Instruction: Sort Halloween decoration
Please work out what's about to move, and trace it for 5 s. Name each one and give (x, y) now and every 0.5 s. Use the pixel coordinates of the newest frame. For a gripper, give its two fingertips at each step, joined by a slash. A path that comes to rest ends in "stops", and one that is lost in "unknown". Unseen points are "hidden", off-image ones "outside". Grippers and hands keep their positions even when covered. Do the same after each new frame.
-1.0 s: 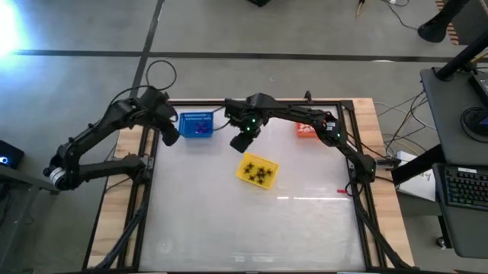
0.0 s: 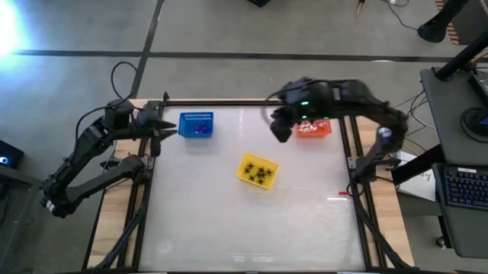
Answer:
robot's left gripper: (176, 126)/(178, 130) (172, 124)/(174, 128) (171, 120)/(173, 124) (171, 121)/(173, 124) (173, 125)/(173, 128) (173, 125)/(173, 128) (173, 127)/(173, 129) (173, 122)/(173, 126) (174, 120)/(174, 124) (182, 118)/(182, 122) (177, 118)/(179, 120)
robot's right gripper: (271, 118)/(273, 115) (277, 127)/(278, 124) (285, 147)/(285, 145) (300, 158)/(301, 157) (300, 171)/(300, 168) (308, 175)/(307, 173) (308, 171)/(307, 169) stops

